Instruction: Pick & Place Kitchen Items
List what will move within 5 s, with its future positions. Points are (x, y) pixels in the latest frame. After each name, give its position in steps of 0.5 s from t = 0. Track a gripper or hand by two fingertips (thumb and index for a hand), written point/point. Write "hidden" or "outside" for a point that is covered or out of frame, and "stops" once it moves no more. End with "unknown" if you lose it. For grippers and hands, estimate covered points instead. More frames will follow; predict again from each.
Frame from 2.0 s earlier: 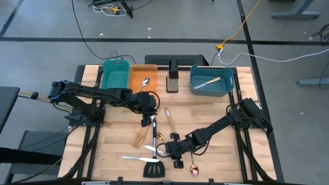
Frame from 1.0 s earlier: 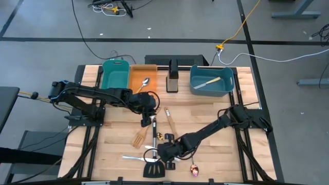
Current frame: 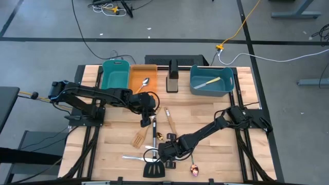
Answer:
silver table knife: (162, 154) (164, 153) (164, 153) (163, 151) (171, 134) (181, 119) (185, 109) (188, 102) (190, 96) (193, 90) (195, 84)
robot's right gripper: (165, 155)/(165, 150) (165, 154)/(166, 150) (165, 153)/(166, 151) (164, 149)/(164, 148) (172, 134)/(172, 132) (182, 120)/(183, 118) (187, 110)/(187, 108) (190, 102)/(191, 100) (194, 95)/(194, 93) (195, 92)/(196, 90) (197, 88)/(198, 86)

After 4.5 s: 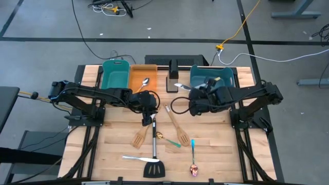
silver table knife: (193, 90) (195, 84) (198, 78) (205, 72) (214, 67) (214, 74) (212, 75) (211, 77) (208, 81) (206, 84) (206, 84)
robot's left gripper: (157, 110)/(158, 112) (157, 110)/(158, 112) (161, 96)/(162, 98) (162, 84)/(163, 87) (161, 81)/(162, 84) stops
robot's right gripper: (195, 92)/(196, 90) (197, 88)/(198, 86) (200, 79)/(201, 78) (211, 71)/(212, 70) (214, 68)/(215, 67) (214, 76)/(215, 75) (212, 76)/(212, 75) (213, 81)/(214, 80) (213, 82)/(215, 78) (210, 80)/(212, 77) (202, 83)/(204, 80)

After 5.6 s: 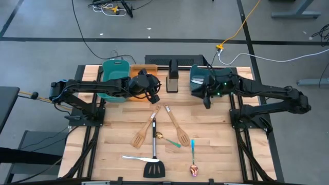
robot's left gripper: (160, 82)/(161, 84) (162, 86)/(163, 88) (164, 102)/(164, 105) (157, 116)/(157, 118) (157, 129)/(157, 132) (160, 133)/(160, 139) (162, 132)/(161, 139) (160, 132)/(159, 140) (159, 133)/(159, 140) (160, 136)/(159, 136) (161, 131)/(161, 132)
robot's right gripper: (191, 94)/(191, 92) (188, 107)/(188, 104) (186, 110)/(186, 108) (187, 110)/(186, 107) (188, 112)/(187, 109) stops

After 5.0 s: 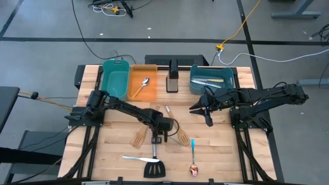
gold spoon with green handle: (169, 137) (167, 130) (158, 118) (150, 101) (143, 82) (141, 76) (144, 80) (145, 82) (143, 83) (141, 86) (141, 86)
human hand on the left: outside outside outside outside (111, 184)/(109, 179) (114, 184)/(112, 176) (118, 182)/(119, 174) (120, 181)/(122, 172) (121, 181)/(123, 172) (122, 183)/(124, 175) outside
robot's left gripper: (161, 131)/(161, 132) (159, 122)/(159, 123) (149, 111)/(149, 111) (140, 90)/(140, 91) (132, 73)/(132, 73) (134, 69)/(134, 69) (137, 72)/(137, 73) (139, 74)/(139, 75) (140, 73)/(140, 75) (143, 74)/(143, 77) (146, 87)/(146, 90)
robot's right gripper: (189, 112)/(189, 109) (189, 110)/(189, 107) (189, 108)/(189, 105) (188, 104)/(188, 101) (186, 96)/(187, 93) (186, 95)/(187, 92) (186, 94)/(187, 92) (187, 93)/(188, 90) (187, 93)/(188, 91) (186, 93)/(187, 91) (187, 101)/(187, 99)

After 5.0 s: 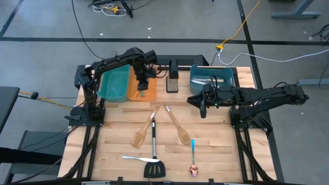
robot's left gripper: (146, 87)/(146, 90) (150, 98)/(150, 101) (152, 99)/(151, 102) (148, 98)/(148, 102) (139, 103)/(138, 106) (128, 109)/(128, 112) (127, 109)/(127, 112) (130, 111)/(130, 114) stops
robot's right gripper: (187, 101)/(187, 99) (183, 111)/(183, 109) (182, 126)/(183, 125) (181, 123)/(181, 121) (179, 125)/(180, 122) (178, 126)/(180, 122) (177, 126)/(180, 122) (176, 126)/(180, 121) (177, 126)/(180, 121) (177, 124)/(179, 122) (176, 119)/(177, 118)

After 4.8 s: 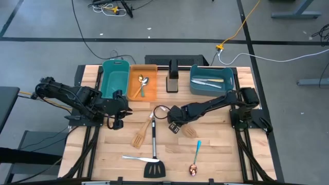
wooden slotted spoon: (179, 122) (174, 117) (162, 114) (157, 114) (156, 113) (156, 113) (156, 112) (156, 112) (152, 108) (137, 96) (119, 83)
robot's left gripper: (132, 111)/(132, 114) (133, 109)/(133, 112) (144, 106)/(144, 109) (147, 103)/(147, 106) (147, 103)/(147, 107) (153, 102)/(153, 110) (158, 103)/(156, 112) (157, 106)/(157, 111) (156, 105)/(155, 110) (140, 92)/(141, 96) (115, 74)/(117, 76)
robot's right gripper: (176, 122)/(178, 120) (173, 116)/(174, 115) (164, 117)/(164, 115) (159, 117)/(159, 114) (158, 117)/(158, 114) (158, 116)/(158, 113) (158, 116)/(158, 113) (158, 115)/(158, 112) (158, 118)/(159, 112) (161, 119)/(161, 115) (162, 120)/(162, 117)

